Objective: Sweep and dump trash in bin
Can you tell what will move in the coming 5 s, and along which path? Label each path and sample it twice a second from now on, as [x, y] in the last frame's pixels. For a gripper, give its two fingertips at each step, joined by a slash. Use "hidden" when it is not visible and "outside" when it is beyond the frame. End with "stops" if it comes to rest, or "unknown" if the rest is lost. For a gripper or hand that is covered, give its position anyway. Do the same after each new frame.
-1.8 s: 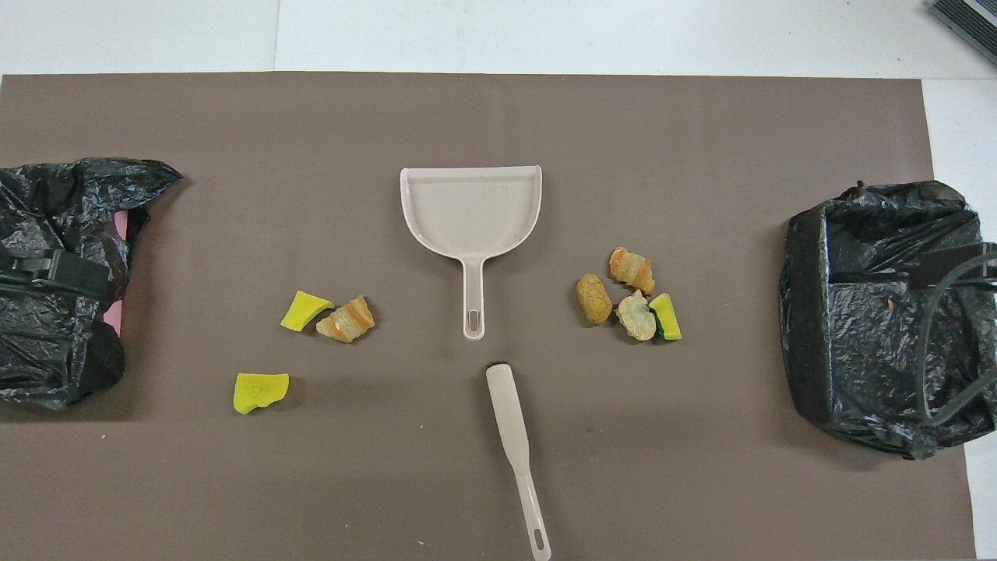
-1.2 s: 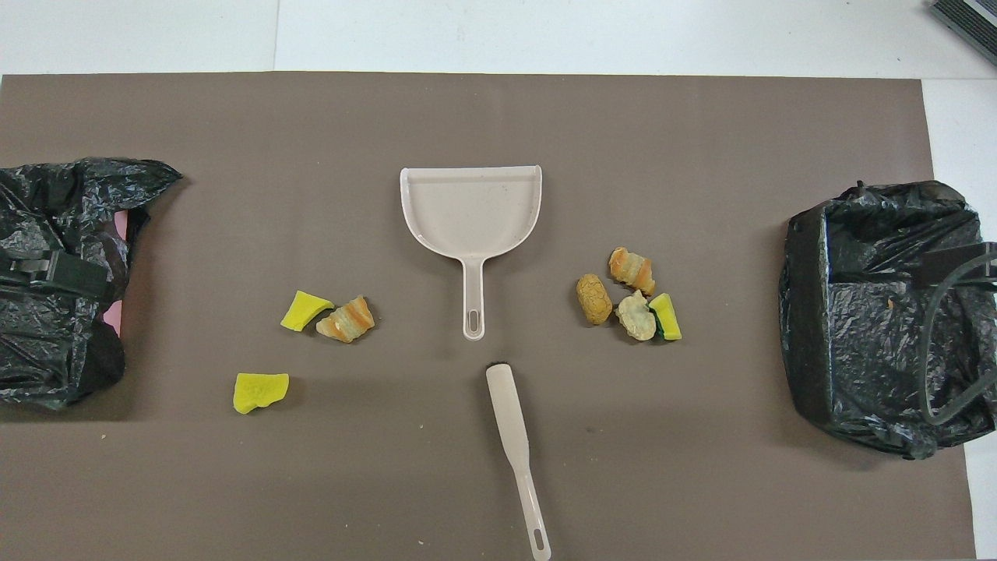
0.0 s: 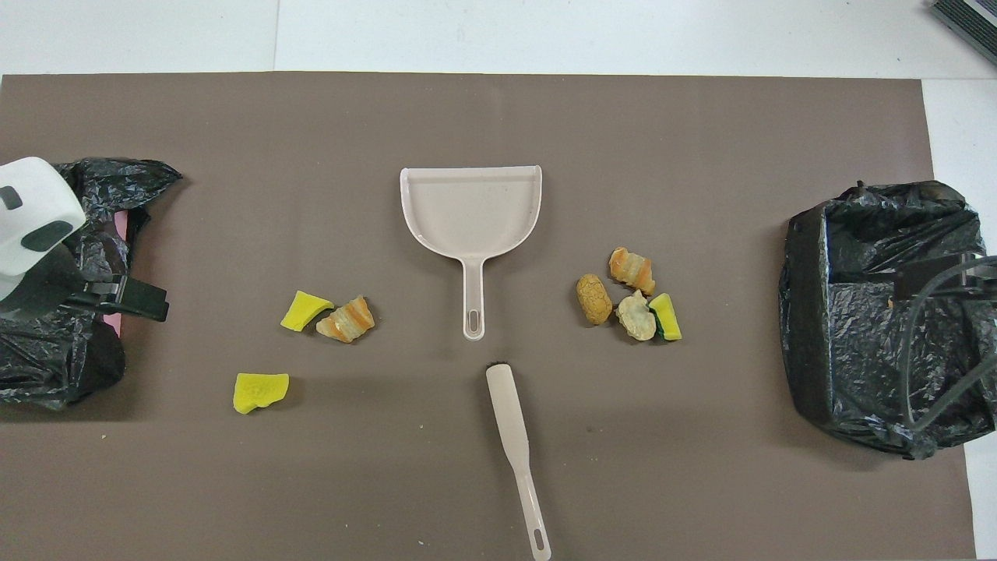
beige dustpan: [472, 228] [472, 228] [472, 228] [472, 228] [472, 228] [472, 228] [472, 228] [473, 227] [471, 218] [475, 195] [538, 190]
beige hand brush: [517, 457] [517, 457] [517, 457] [517, 457] [517, 457] [517, 457] [517, 457] [520, 455] [524, 450] [506, 441] [463, 427]
robot's left gripper: [159, 310]/[81, 304] [203, 322]/[127, 316] [314, 374]/[248, 361] [414, 428]/[356, 415] [505, 471]/[444, 466] [544, 482]/[483, 483] [570, 499]/[510, 499] [562, 497]/[520, 498] [537, 489]/[520, 490] [524, 481]/[507, 482] [479, 462]/[462, 464]
robot's right gripper: [993, 294]/[902, 287] [913, 283]/[828, 282] [779, 251]/[705, 246] [622, 228]/[557, 221] [575, 245]/[513, 243] [534, 270]/[474, 269] [496, 284]/[437, 285] [491, 295]/[449, 297] [487, 290]/[468, 292] [512, 268]/[493, 276] [615, 245]/[602, 260]

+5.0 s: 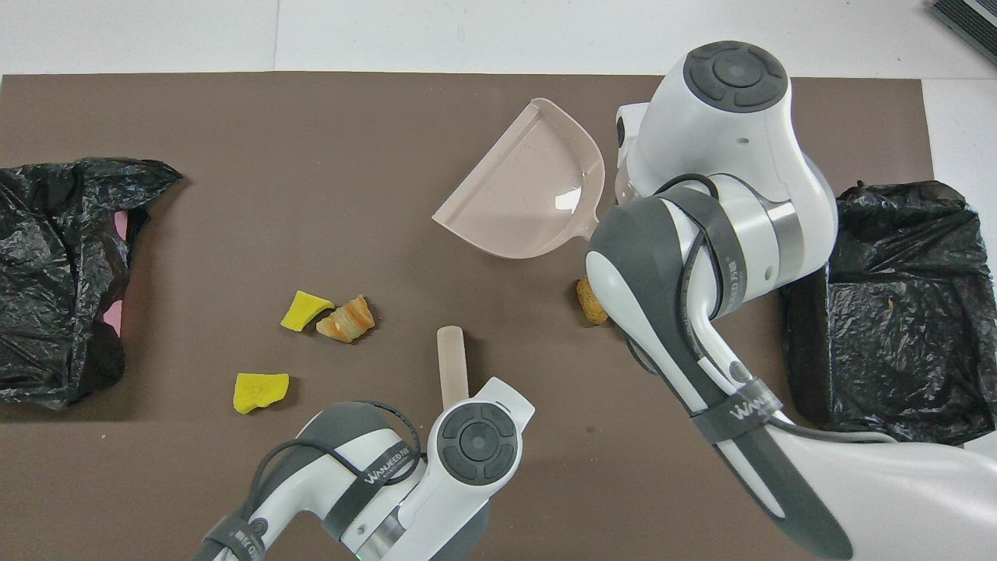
beige dustpan: [542, 192] [542, 258] [524, 317] [483, 329] [460, 332] [470, 328] [485, 329] [492, 329] [496, 328] [518, 287] [639, 240]
beige hand brush: [458, 425] [360, 396] [256, 379] [250, 391] [257, 386] [284, 362] [343, 366] [424, 369] [409, 347] [369, 344] [400, 388]
small yellow-green sponge piece: [305, 310] hidden [302, 312] [299, 312] [300, 311] [319, 308] [379, 309] [457, 315] [475, 307] [497, 259] [614, 211]
large yellow sponge piece: [260, 391] hidden hidden hidden hidden [310, 349] [377, 355] [463, 357] [489, 352] [512, 317] [627, 282]
striped bread piece: [346, 319] hidden [340, 316] [340, 316] [340, 316] [351, 316] [405, 312] hidden hidden [550, 240] [657, 217]
robot's left gripper: [474, 459]/[457, 462] [391, 424]/[374, 429] [288, 408]/[271, 418] [261, 448]/[245, 459] [281, 422]/[264, 428] [299, 395]/[282, 397] [354, 404]/[338, 404] [454, 413]/[438, 414] [435, 385]/[419, 387] [379, 378]/[363, 381] [414, 415]/[397, 418]
robot's right gripper: [623, 246]/[610, 262] [634, 283]/[630, 303] [612, 302]/[613, 323] [555, 331]/[553, 352] [541, 333]/[538, 353] [554, 338]/[549, 357] [567, 343]/[561, 362] [580, 341]/[575, 361] [581, 341]/[575, 360] [595, 325]/[587, 344] [738, 281]/[725, 303]

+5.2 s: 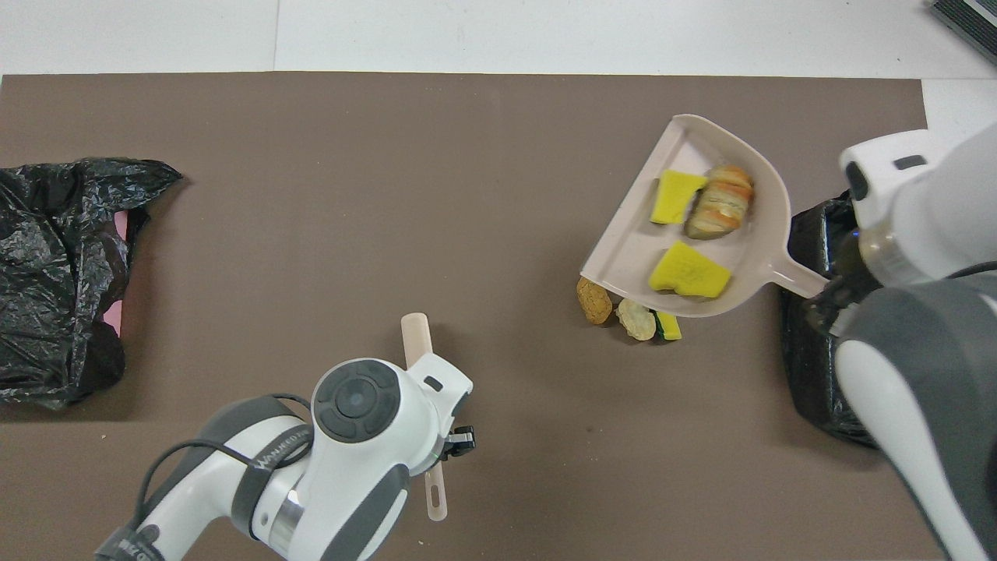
beige dustpan: [704, 224] [917, 258] [993, 327] [992, 338] [986, 338] [979, 330] [977, 323] [984, 317] [880, 293] [739, 252] [601, 214]
beige hand brush: [425, 413] [456, 453] stops
small yellow-green sponge piece: [676, 196] [886, 242] [982, 311] [907, 332] [857, 350] [849, 360] [849, 360] [849, 360] hidden hidden [849, 360]
large yellow sponge piece: [689, 271] [908, 305] [993, 365] [971, 370] [952, 369] [931, 369] [904, 371] [919, 369] [919, 369] hidden [919, 369]
striped bread piece: [721, 203] [930, 233] hidden hidden [879, 322] [862, 324] [862, 324] [862, 324] hidden hidden [862, 324]
robot's left gripper: [444, 450]/[426, 453] [474, 490]/[457, 493] [472, 486]/[453, 489] [468, 448]/[410, 457] [389, 384]/[327, 391] [250, 324]/[178, 329] [144, 302]/[60, 307] [122, 301]/[38, 303] stops
robot's right gripper: [827, 283]/[815, 305] outside outside outside outside outside outside outside outside [813, 346]/[788, 360] [621, 307]/[596, 312]

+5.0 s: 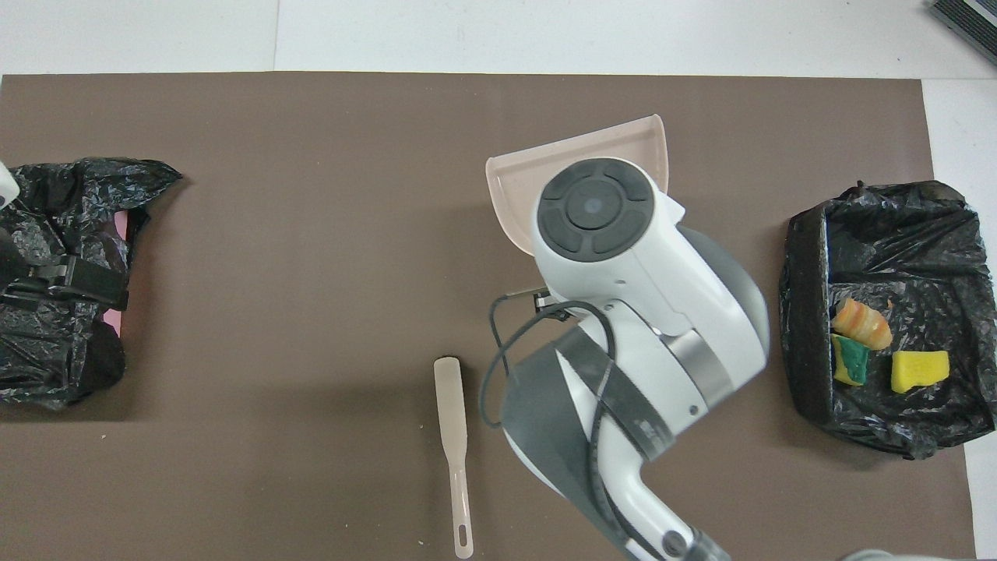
beige dustpan: [589, 210] [467, 200] [450, 223] [451, 224] [452, 224] [452, 224] [452, 224] [452, 224] [452, 224] [449, 222] [433, 195]
beige hand brush: [455, 452] [455, 452] [455, 452] [455, 452] [455, 452] [455, 452] [455, 452] [455, 452] [455, 452] [456, 449] [496, 425]
robot's left gripper: [118, 300]/[34, 302] [119, 300]/[35, 301] [119, 300]/[34, 301] [119, 297]/[34, 298] [123, 294]/[38, 294] [201, 258]/[120, 255] [334, 236]/[263, 233] [437, 261]/[376, 258] [473, 300]/[418, 297] [454, 298]/[435, 297] [434, 269]/[414, 268]
robot's right gripper: [605, 304]/[581, 308] [471, 286]/[450, 286] [455, 301]/[435, 302] [453, 297]/[433, 296] [481, 302]/[425, 302] [505, 413]/[435, 420] [501, 502]/[436, 516] [492, 504]/[433, 519] [481, 499]/[436, 510] [469, 496]/[453, 499] [508, 470]/[490, 472]

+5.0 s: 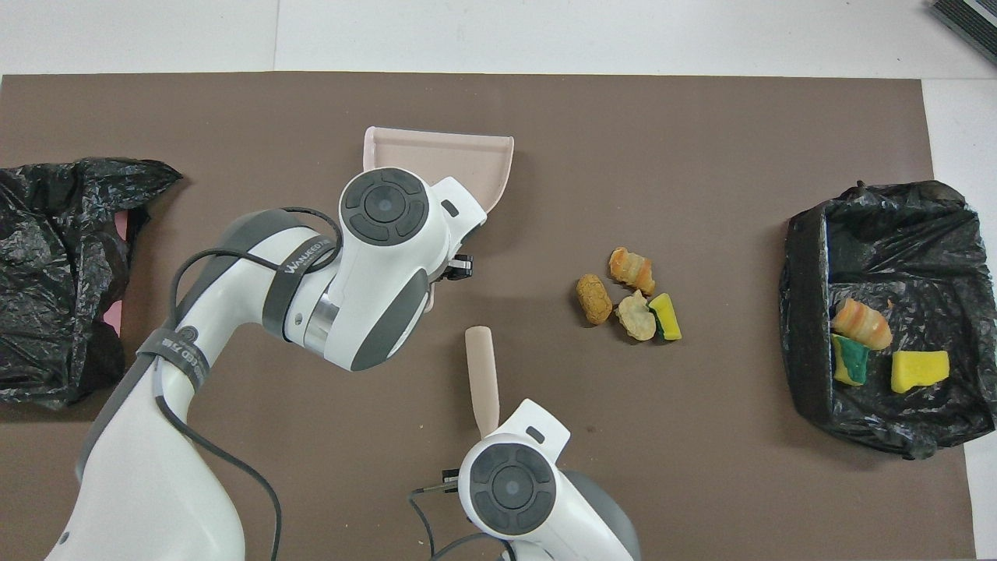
beige dustpan: [435, 195] [403, 198] [372, 201] [397, 255] [449, 317] [473, 337] [475, 338] [474, 333] [469, 329] [469, 328] [464, 319]
beige hand brush: [489, 427] [607, 388] [725, 349] [707, 354] [664, 356] [585, 367] [570, 357] [615, 309] [573, 313] [549, 344] [610, 354]
brown nugget: [594, 298] [594, 298] [594, 298] [590, 297] [580, 295] [539, 283] [515, 280] [507, 273] [492, 274] [471, 289] [457, 289]
small striped croissant: [631, 270] [631, 270] [631, 270] [626, 267] [611, 262] [583, 257] [575, 256] [575, 256] [551, 272] [503, 305] [490, 299]
pale food chunk: [636, 316] [636, 316] [636, 316] [628, 317] [606, 319] [531, 326] [500, 330] [509, 320] [498, 323] [479, 339] [470, 333]
yellow-green sponge wedge: [665, 316] [665, 316] [665, 316] [656, 316] [632, 316] [557, 328] [526, 335] [538, 325] [528, 334] [509, 360] [500, 353]
robot's left gripper: [436, 271]/[416, 270] [373, 254]/[352, 248] [294, 270]/[278, 254] [307, 302]/[299, 284] [359, 345]/[356, 324] [390, 358]/[388, 338] [391, 358]/[388, 338] [393, 361]/[389, 342] [394, 364]/[388, 344] [393, 362]/[388, 343] [388, 352]/[384, 333]
robot's right gripper: [503, 471]/[486, 473] [626, 430]/[607, 432] [741, 392]/[722, 395] [730, 395]/[713, 400] [692, 396]/[676, 401] [606, 408]/[591, 412] [572, 415]/[556, 419] [672, 357]/[655, 363] [623, 341]/[608, 348] [559, 392]/[544, 397] [648, 414]/[629, 416]

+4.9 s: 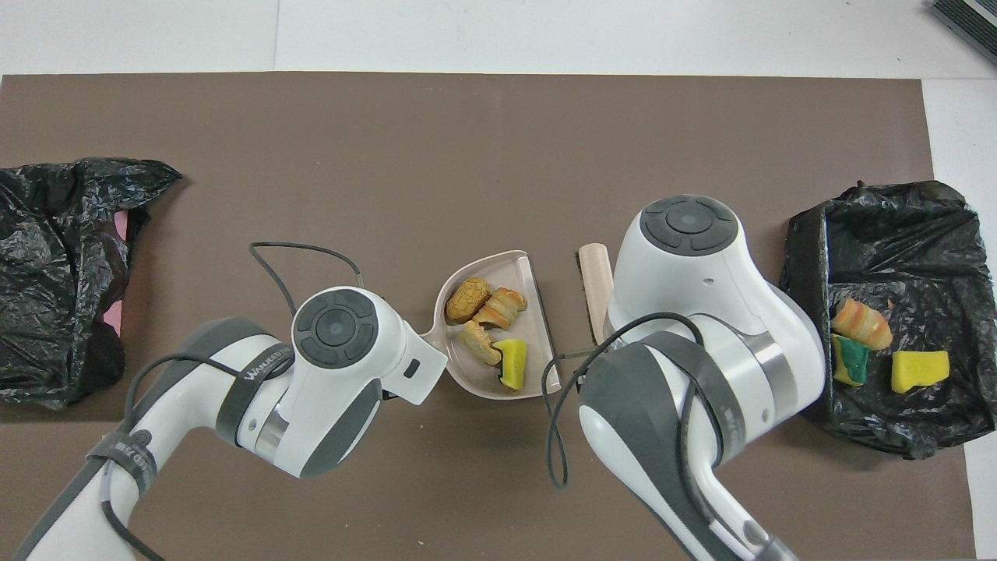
beige dustpan: [474, 329] [428, 280] [320, 255] [210, 231] [60, 260] [0, 283] [0, 291] hidden hidden [33, 221] [97, 203]
beige hand brush: [608, 343] [621, 398] [581, 430] [539, 462] [528, 466] stops
brown nugget: [467, 299] [414, 247] [309, 218] [202, 189] [57, 212] [0, 231] [2, 234] [6, 232] [6, 232] hidden [6, 232]
small striped croissant: [500, 309] [451, 260] [349, 233] [244, 208] [89, 235] [20, 258] [26, 264] [28, 263] [28, 263] hidden [28, 263]
pale food chunk: [481, 343] [424, 294] [314, 269] [203, 245] hidden hidden [3, 300] stops
yellow-green sponge wedge: [511, 362] [456, 317] [349, 296] [240, 276] [82, 304] [16, 321] [29, 316] [19, 319] stops
robot's left gripper: [396, 359]/[392, 340] [334, 309]/[331, 289] [221, 259]/[217, 235] [85, 255]/[84, 231] outside outside outside outside outside outside [51, 291]/[29, 277]
robot's right gripper: [632, 402]/[613, 405] [647, 471]/[626, 473] [579, 508]/[559, 510] [548, 522]/[531, 523] [535, 519]/[519, 520] [539, 519]/[512, 520] [554, 490]/[493, 492] [611, 379]/[548, 374] [715, 302]/[646, 296] [896, 270]/[812, 265] outside/[953, 274]

